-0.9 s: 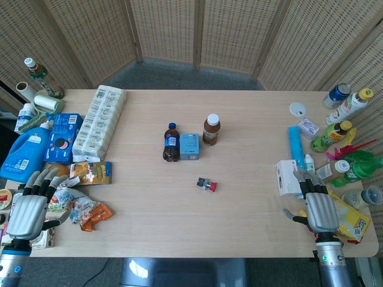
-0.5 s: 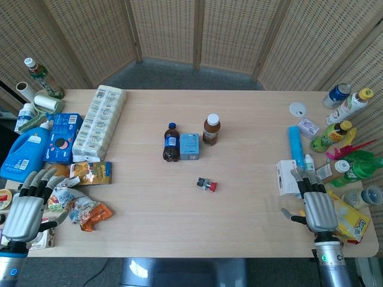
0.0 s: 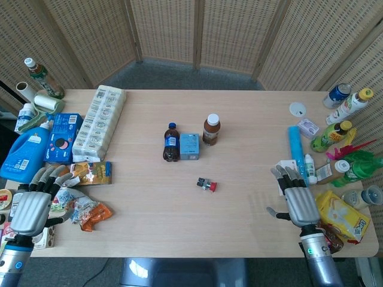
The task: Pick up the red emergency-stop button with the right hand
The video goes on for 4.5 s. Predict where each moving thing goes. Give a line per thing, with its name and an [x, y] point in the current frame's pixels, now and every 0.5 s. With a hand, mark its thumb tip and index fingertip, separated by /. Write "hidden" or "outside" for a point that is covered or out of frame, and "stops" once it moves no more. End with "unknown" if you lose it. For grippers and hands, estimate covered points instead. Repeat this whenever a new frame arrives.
red emergency-stop button: [206, 185] [206, 185] [206, 185] [206, 185] [206, 185] [207, 187] [210, 190] [218, 185] [224, 171] [228, 161]
left robot hand: [73, 210]/[71, 175] [77, 207]/[75, 171] [81, 204]/[81, 168] [84, 202]/[85, 166] [84, 201]/[85, 165] [82, 200]/[83, 164] [80, 200]/[81, 164] [81, 202]/[80, 166] [76, 207]/[74, 171] [72, 210]/[70, 174]
right robot hand: [267, 209]/[272, 170] [247, 199]/[245, 172] [230, 199]/[227, 172] [218, 197]/[213, 172] [212, 198]/[207, 174] [209, 197]/[205, 183] [211, 196]/[207, 190] [218, 191]/[216, 184] [223, 178]/[224, 168] [226, 169]/[227, 158]

